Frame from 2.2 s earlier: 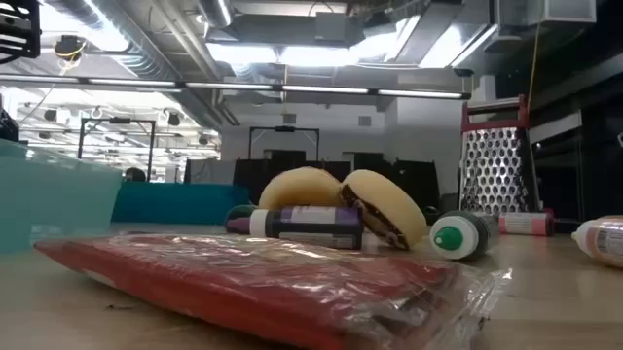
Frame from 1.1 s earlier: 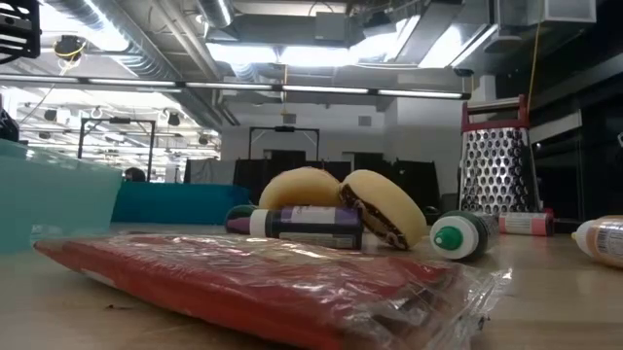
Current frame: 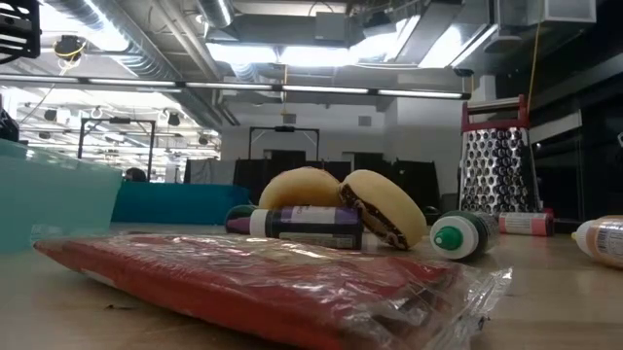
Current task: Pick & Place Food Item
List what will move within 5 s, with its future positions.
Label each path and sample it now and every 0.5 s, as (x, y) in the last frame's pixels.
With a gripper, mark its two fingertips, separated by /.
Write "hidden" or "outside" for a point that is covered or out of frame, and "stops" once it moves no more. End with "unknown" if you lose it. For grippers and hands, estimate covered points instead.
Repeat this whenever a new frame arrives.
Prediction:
robot's left gripper: outside outside (65, 19)/outside (81, 14)/(42, 26) outside outside outside outside outside outside outside

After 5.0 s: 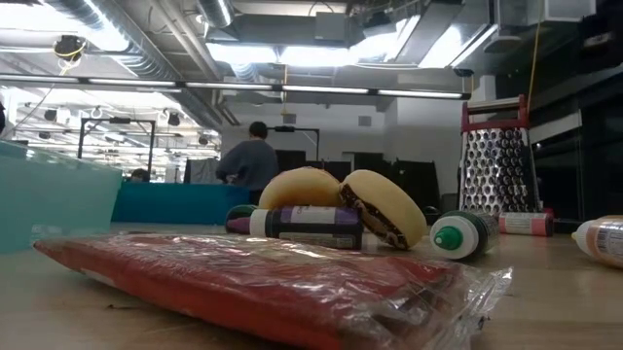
robot's left gripper: outside outside outside outside outside outside outside (287, 27)/(292, 10) (270, 34)/(273, 12) (265, 62)/(279, 34) (228, 124)/(254, 86)
robot's right gripper: outside outside outside outside outside outside outside outside outside/(431, 17) (447, 22)/(453, 50) (460, 7)/(462, 37)

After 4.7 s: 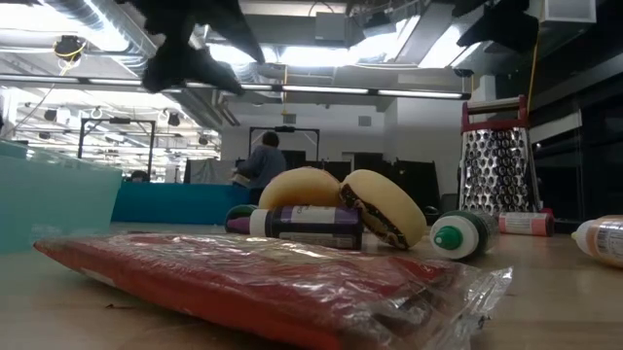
red plastic-wrapped snack packet: (277, 285) (277, 285) (277, 285) (277, 285) (277, 285) (306, 290) (382, 278) (408, 103) (376, 63) (314, 97) (250, 134)
robot's left gripper: (245, 96)/(264, 66) (200, 168)/(230, 131) (177, 229)/(215, 202) (176, 260)/(215, 232) (164, 271)/(199, 250) (186, 290)/(208, 276) (251, 250)/(251, 250) outside outside (309, 60)/(309, 60) (247, 93)/(247, 93)
robot's right gripper: (455, 17)/(458, 46) (463, 4)/(463, 34) outside/(458, 22) outside/(453, 12) outside/(450, 6) outside/(447, 0) outside outside outside outside outside

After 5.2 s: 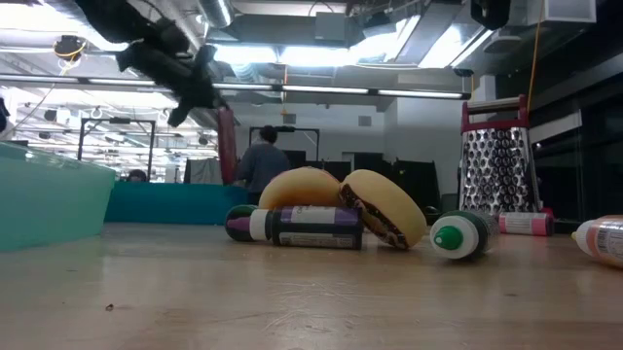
red plastic-wrapped snack packet: (227, 145) (196, 173) hidden hidden hidden hidden hidden hidden hidden hidden hidden
robot's left gripper: (229, 109)/(229, 109) (195, 158)/(195, 158) (206, 152)/(211, 143) (246, 74)/(245, 55) outside outside outside outside outside outside outside
robot's right gripper: outside outside outside outside outside outside outside outside outside outside outside/(384, 27)

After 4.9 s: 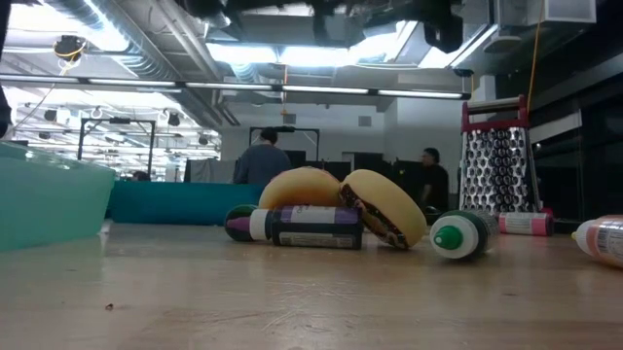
chocolate-frosted donut: (384, 209) (384, 209) (384, 209) (384, 209) (384, 209) (384, 209) (383, 209) (378, 208) (373, 206) (380, 133) (524, 35)
robot's left gripper: outside (272, 20)/(278, 11) (228, 21)/(237, 11) (182, 89)/(191, 78) (162, 87)/(169, 75) stops
robot's right gripper: outside/(379, 21) (412, 20)/(414, 52) (439, 98)/(442, 127) (411, 125)/(425, 152) (367, 141)/(387, 172) (366, 134)/(387, 167) (354, 150)/(378, 181) (349, 176)/(376, 205) (356, 191)/(359, 193) (353, 116)/(354, 117) outside

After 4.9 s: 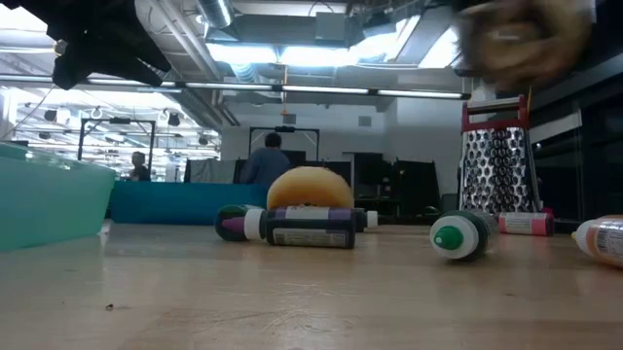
robot's left gripper: (163, 83)/(171, 71) (163, 83)/(170, 71) (163, 83)/(170, 71) (164, 82)/(171, 69) (164, 82)/(172, 69) (164, 81)/(172, 69) (168, 76)/(175, 62) (171, 73)/(178, 58) (174, 54)/(179, 38) outside outside
robot's right gripper: (508, 17)/(508, 18) outside outside outside outside outside outside (405, 87)/(432, 108) (324, 146)/(349, 164) (304, 181)/(329, 192) (315, 203)/(340, 211)

